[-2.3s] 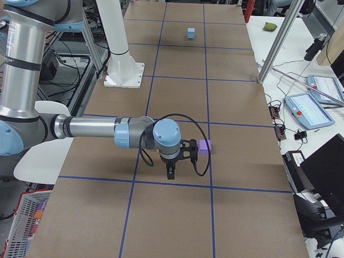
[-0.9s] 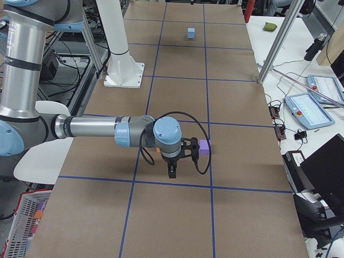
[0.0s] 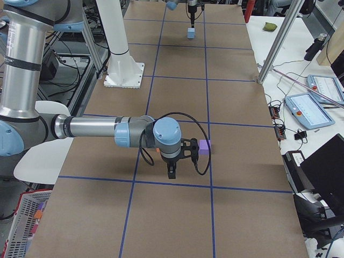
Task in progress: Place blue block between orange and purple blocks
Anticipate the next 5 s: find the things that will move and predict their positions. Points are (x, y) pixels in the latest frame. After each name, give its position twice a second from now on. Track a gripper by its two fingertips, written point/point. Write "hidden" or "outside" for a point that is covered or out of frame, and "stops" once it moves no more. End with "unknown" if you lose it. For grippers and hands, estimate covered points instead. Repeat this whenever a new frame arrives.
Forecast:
light blue block: (191, 33) (191, 33) (191, 33) (191, 33) (191, 33) (192, 41) (194, 54) (194, 71) (193, 75) stops
robot's left gripper: (192, 23)/(192, 28) (192, 28)/(191, 33) (192, 28)/(191, 33) (190, 30)/(189, 36) (189, 32)/(189, 35) (192, 34)/(192, 38) (191, 55)/(192, 59) (192, 70)/(193, 74) (191, 70)/(192, 77) (197, 63)/(198, 69) (203, 37)/(203, 42)
robot's right gripper: (173, 154)/(173, 174) (172, 155)/(173, 174) (172, 155)/(172, 175) (172, 155)/(172, 174) (176, 148)/(177, 168) (177, 145)/(179, 165) (178, 144)/(180, 163) (183, 138)/(183, 157) (194, 113)/(193, 130) (198, 63)/(196, 76) (189, 57)/(189, 67)

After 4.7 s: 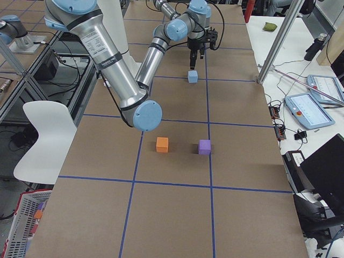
light blue block: (192, 77) (192, 77) (192, 77) (192, 77) (193, 76) (194, 75) (194, 78) (193, 85) (195, 105) (193, 121) (190, 134)
robot's left gripper: (201, 53)/(201, 58) (205, 27)/(204, 31) (207, 9)/(205, 14) (208, 4)/(205, 9) (208, 4)/(205, 9) (208, 3)/(205, 8) outside/(204, 5) outside/(203, 4) outside/(201, 5) stops
robot's right gripper: (193, 58)/(192, 69) (189, 59)/(189, 68) (192, 63)/(193, 72) (194, 66)/(196, 74) (193, 70)/(195, 78) (190, 74)/(192, 80) (191, 73)/(192, 78) (190, 83)/(191, 89) (192, 102)/(192, 110) (191, 126)/(191, 134) (189, 137)/(189, 145)

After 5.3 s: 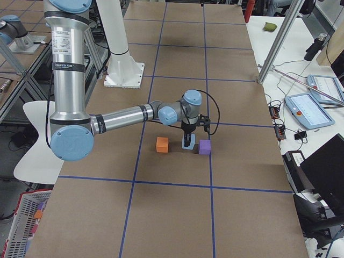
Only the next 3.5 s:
robot's left gripper: (203, 2)/(201, 7) (203, 2)/(201, 6) (203, 2)/(201, 6) (203, 2)/(201, 6) (203, 1)/(201, 6) outside/(201, 3) outside outside
robot's right gripper: (186, 138)/(186, 146) (182, 139)/(182, 147) (181, 139)/(181, 148) (186, 128)/(186, 141) (189, 132)/(192, 147) (179, 158)/(184, 177) (176, 166)/(179, 186) (177, 168)/(180, 187)

